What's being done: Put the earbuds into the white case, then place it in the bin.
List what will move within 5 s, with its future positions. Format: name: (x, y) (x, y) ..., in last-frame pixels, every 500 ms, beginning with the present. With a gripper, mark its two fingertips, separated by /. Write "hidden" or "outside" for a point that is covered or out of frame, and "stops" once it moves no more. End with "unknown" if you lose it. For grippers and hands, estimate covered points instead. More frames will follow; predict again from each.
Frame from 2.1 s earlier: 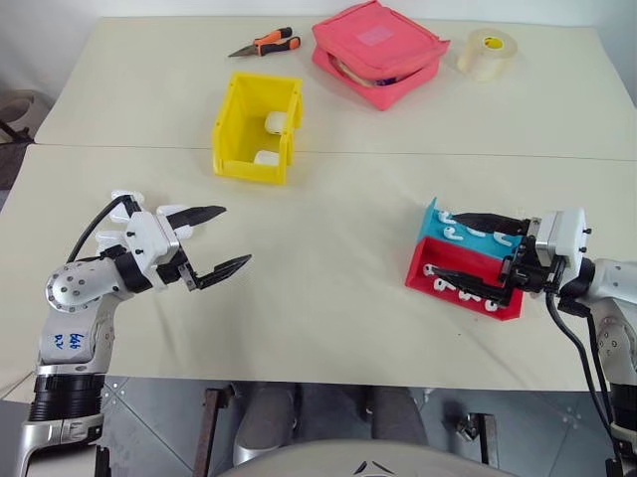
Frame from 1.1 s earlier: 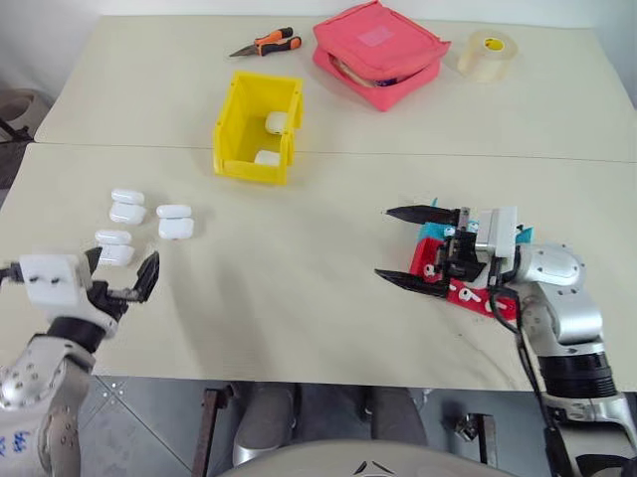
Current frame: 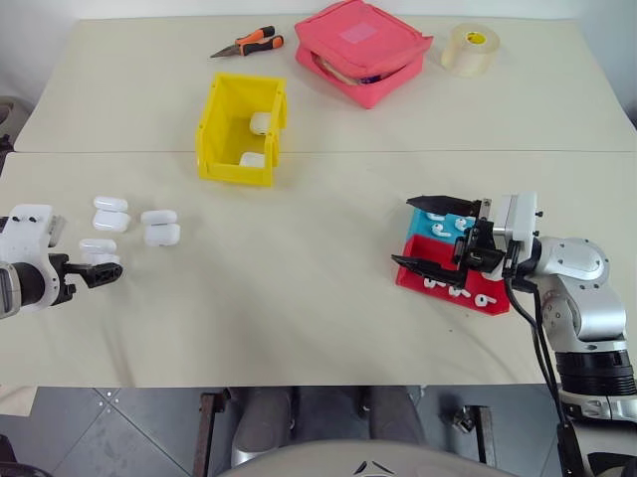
white earbud case: (99, 255) (103, 254) (142, 244) (258, 222) (355, 239) (382, 254) (399, 261) (399, 258) (399, 258) (399, 257) (396, 252)
white earbud: (485, 300) (485, 300) (486, 301) (494, 306) (496, 307) (496, 305) (501, 308) (503, 305) (503, 306) (501, 307) (477, 283)
white earbud: (464, 225) (464, 225) (465, 226) (475, 230) (478, 231) stops
left gripper: (80, 264)/(122, 269) (86, 264)/(128, 270) (126, 252)/(164, 262) (247, 214)/(278, 249) (348, 223)/(368, 270) (376, 236)/(390, 286) (394, 243)/(407, 295) (394, 240)/(407, 290) (393, 239)/(407, 290) (394, 238)/(407, 288) (391, 234)/(405, 283)
right gripper: (406, 201)/(391, 256) (404, 199)/(388, 256) (414, 198)/(398, 254) (468, 201)/(447, 255) (528, 255)/(492, 306) (539, 288)/(506, 335) (520, 292)/(493, 334) (504, 295)/(493, 315) (501, 299)/(494, 316) (499, 301)/(494, 314) (475, 275)/(467, 289)

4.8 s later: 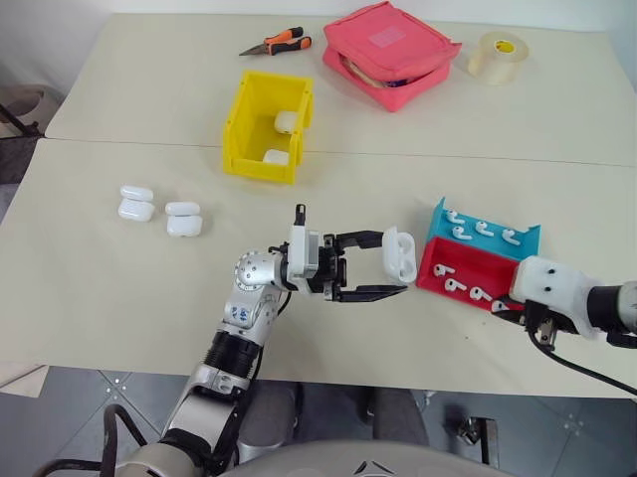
white earbud case: (399, 256) (392, 245) (386, 239) (385, 238) (386, 237) (384, 233) (368, 228) (355, 231) (360, 235) stops
white earbud: (500, 306) (442, 248) (401, 218) (396, 215) (395, 218) (392, 219) (375, 216) (361, 219) (366, 223) stops
left gripper: (394, 237)/(408, 287) (387, 229)/(401, 277) (381, 225)/(394, 271) (380, 224)/(392, 270) (381, 222)/(394, 268) (380, 218)/(396, 263) (363, 214)/(380, 259) (350, 217)/(367, 262) (355, 221)/(372, 266) stops
right gripper: (497, 299)/(492, 313) (442, 240)/(430, 254) (400, 208)/(388, 223) (395, 205)/(383, 219) (402, 201)/(385, 223) (408, 193)/(383, 232) (489, 230)/(454, 275) (546, 238)/(510, 284) (533, 215)/(504, 253) (514, 210)/(492, 243) (499, 220)/(487, 246)

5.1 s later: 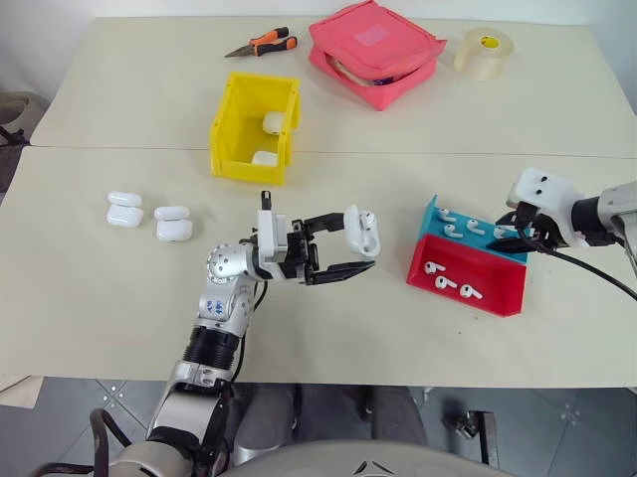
white earbud case: (361, 233) (360, 233) (360, 233) (363, 234) (364, 235) (365, 234) (365, 233) (365, 231) (372, 223) (378, 216) (379, 215)
white earbud: (366, 221) (365, 221) (365, 221) (368, 222) (369, 223) (370, 222) (370, 221) (370, 219) (378, 211) (384, 204) (385, 203)
white earbud: (501, 234) (503, 237) (506, 245) (509, 247) (510, 247) (510, 247) (511, 247) (511, 247) hidden hidden hidden
white earbud: (474, 227) (476, 228) (476, 228) (477, 228) (477, 227) (480, 224) (484, 221) (488, 218) (457, 205) (414, 202) (405, 198)
left gripper: (355, 219)/(375, 262) (354, 219)/(374, 262) (354, 219)/(374, 262) (357, 221)/(376, 265) (358, 222)/(377, 266) (359, 221)/(377, 265) (359, 220)/(378, 264) (359, 218)/(378, 263) (366, 211)/(384, 257) (371, 206)/(389, 251) (372, 205)/(390, 250)
right gripper: (496, 223)/(486, 246) (496, 224)/(488, 245) (498, 231)/(493, 242) (497, 227)/(486, 245) (475, 216)/(463, 235) (476, 213)/(465, 231) (481, 212)/(473, 227) (487, 212)/(482, 223) (457, 196)/(452, 206) (416, 188)/(411, 199) (408, 185)/(402, 197)

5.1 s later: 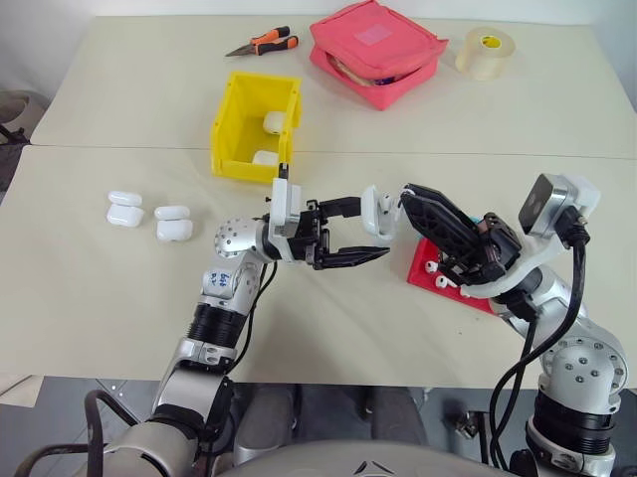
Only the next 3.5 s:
white earbud case: (379, 215) (380, 217) (378, 212) (362, 227) (356, 247) (360, 238) (310, 169) (268, 124)
white earbud: (385, 203) (386, 206) (385, 201) (369, 216) (357, 236) hidden hidden hidden
white earbud: (404, 198) (388, 217) (386, 219) (371, 237) (358, 252) hidden hidden hidden
left gripper: (372, 205)/(390, 249) (374, 207)/(390, 251) (372, 203)/(389, 246) (358, 214)/(367, 256) (353, 230)/(354, 267) (353, 221)/(358, 258) (294, 163)/(319, 190) (251, 124)/(283, 137)
right gripper: (407, 185)/(401, 197) (391, 205)/(385, 218) (393, 197)/(380, 226) (421, 209)/(412, 229) (395, 233)/(393, 238) (391, 242)/(385, 251) (459, 230)/(440, 253) (483, 208)/(445, 247)

